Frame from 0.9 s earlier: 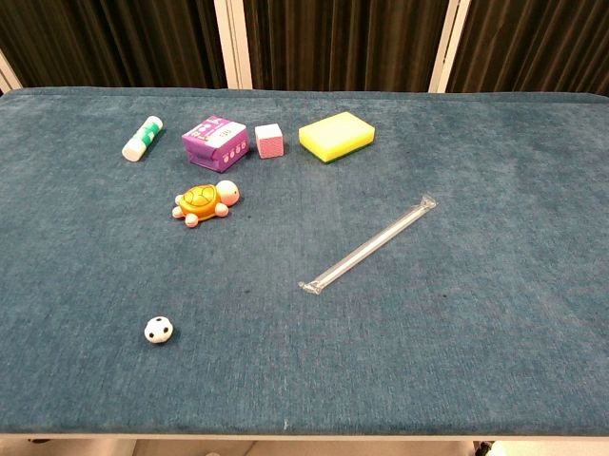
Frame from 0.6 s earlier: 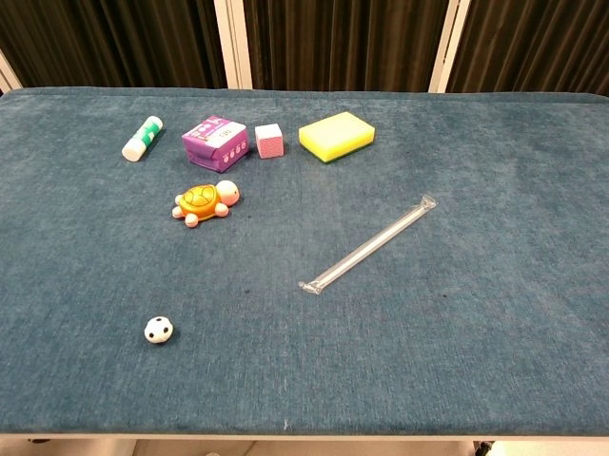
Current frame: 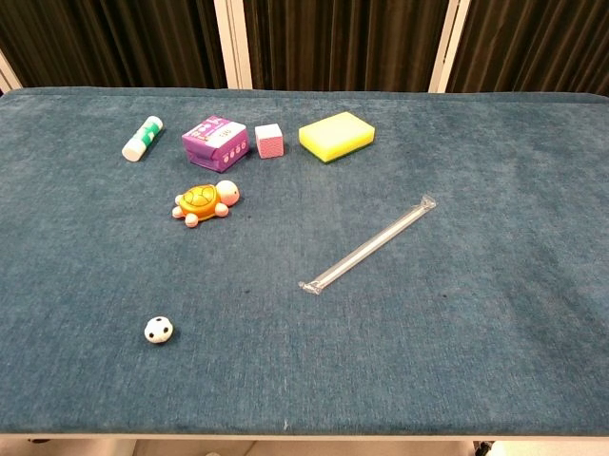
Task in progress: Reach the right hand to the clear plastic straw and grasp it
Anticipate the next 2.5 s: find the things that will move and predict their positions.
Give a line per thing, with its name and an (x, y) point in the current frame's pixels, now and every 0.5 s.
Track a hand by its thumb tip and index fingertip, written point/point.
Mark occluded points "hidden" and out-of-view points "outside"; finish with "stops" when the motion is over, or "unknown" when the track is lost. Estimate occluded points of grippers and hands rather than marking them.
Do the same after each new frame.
clear wrapped plastic straw: (368, 246) (368, 246) (368, 246) (368, 246) (367, 237) (354, 174)
right robot hand: outside (469, 223)/(421, 178) (417, 249)/(385, 220) (402, 253)/(382, 231) (387, 236)/(382, 226) (374, 174)/(370, 164)

